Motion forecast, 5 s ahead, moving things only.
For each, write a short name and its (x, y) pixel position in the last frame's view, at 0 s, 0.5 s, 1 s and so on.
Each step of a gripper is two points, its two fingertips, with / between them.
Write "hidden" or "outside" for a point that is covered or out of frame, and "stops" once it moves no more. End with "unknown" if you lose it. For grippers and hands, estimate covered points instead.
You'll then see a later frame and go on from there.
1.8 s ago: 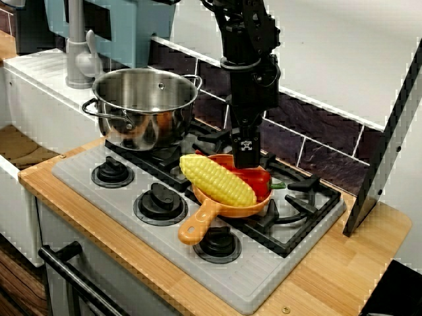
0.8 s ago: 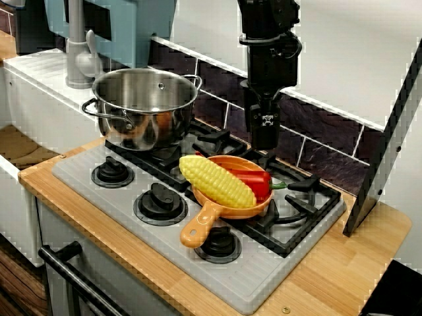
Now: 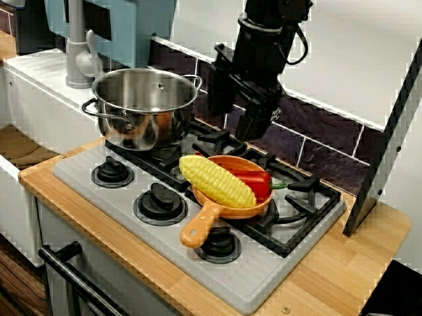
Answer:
black robot gripper: (247, 138)/(217, 113) (229, 148)/(195, 118) (219, 153)/(183, 124) (215, 170)/(182, 137) (210, 187)/(180, 150) (223, 218)/(193, 181) (236, 230)/(204, 193) (234, 243)/(207, 204) (228, 242)/(200, 203) (223, 247)/(195, 206) (215, 248)/(188, 207)

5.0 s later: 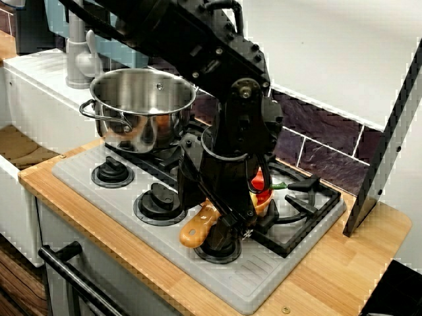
red chili pepper: (245, 180) (246, 180) (246, 180) (247, 180) (249, 181) (253, 181) (254, 182) (253, 182) (251, 182) (252, 185) (252, 187)
black robot gripper: (215, 248)/(188, 207) (212, 244)/(184, 204) (210, 241)/(182, 202) (210, 239)/(181, 200) (213, 241)/(184, 203) (215, 244)/(187, 207) (215, 245)/(188, 208) (211, 244)/(184, 206) (207, 242)/(180, 204) (200, 227)/(178, 199) (201, 228)/(176, 198)

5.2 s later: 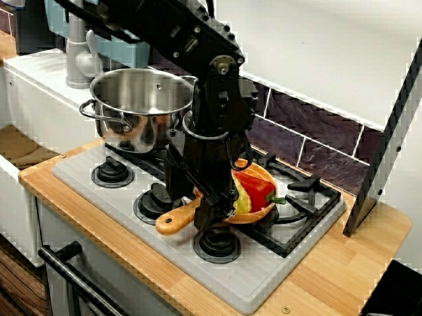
orange frying pan: (224, 196) (224, 196) (225, 196) (226, 196) (227, 196) (230, 193) (238, 183) (251, 168) (264, 160) (264, 168) (263, 172)
yellow corn cob: (222, 183) (222, 183) (222, 183) (223, 183) (223, 183) (227, 181) (236, 172) (249, 156) (262, 147) (261, 155) (260, 160)
red chili pepper: (252, 187) (252, 187) (253, 187) (253, 187) (254, 186) (257, 184) (266, 176) (279, 161) (291, 151) (290, 158) (289, 163)
black robot gripper: (202, 229)/(175, 198) (202, 230)/(176, 198) (200, 230)/(178, 201) (199, 229)/(180, 205) (198, 229)/(182, 209) (201, 225)/(186, 206) (208, 214)/(194, 196) (220, 198)/(206, 181) (238, 190)/(222, 172) (238, 196)/(222, 179) (238, 201)/(221, 183)

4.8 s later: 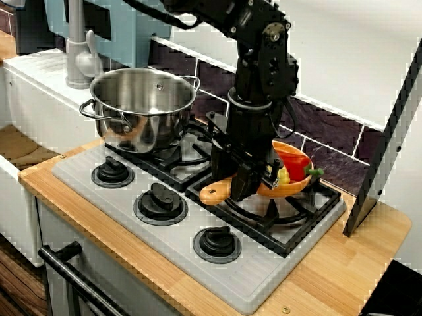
orange frying pan: (263, 171) (263, 174) (262, 182) stops
yellow corn cob: (260, 158) (260, 162) (257, 169) stops
red chili pepper: (289, 161) (289, 166) (287, 174) stops
black robot gripper: (238, 199)/(222, 182) (237, 203)/(221, 186) (239, 210)/(214, 188) (237, 209)/(210, 185) (235, 208)/(207, 181) (235, 203)/(205, 175) (237, 183)/(211, 159) (234, 176)/(218, 150) (223, 161)/(229, 139) (204, 134)/(224, 117) (193, 126)/(217, 110)

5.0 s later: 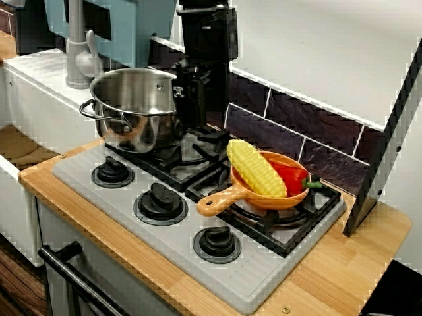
stainless steel pot: (142, 110) (142, 110) (142, 110) (142, 110) (142, 110) (142, 111) (142, 112) (148, 112) (157, 115) (164, 118) (165, 119)
black robot gripper: (193, 126)/(217, 110) (179, 110)/(205, 95) (160, 91)/(187, 78) (158, 97)/(184, 84) (155, 103)/(181, 89) (158, 115)/(181, 101) (164, 129)/(183, 119) (173, 126)/(187, 118) (182, 130)/(195, 121) (186, 130)/(200, 121) (185, 127)/(200, 118)

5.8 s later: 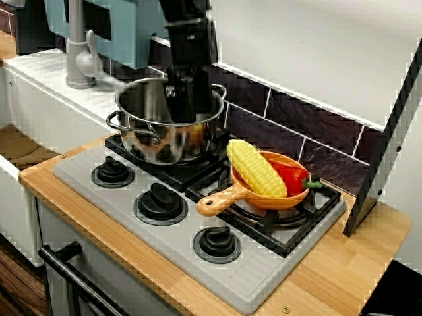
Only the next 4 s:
black robot gripper: (184, 122)/(202, 111) (190, 106)/(208, 95) (211, 102)/(233, 89) (230, 118)/(254, 101) (239, 136)/(262, 117) (240, 156)/(263, 134) (243, 161)/(266, 139) (245, 170)/(266, 147) (245, 176)/(266, 153)

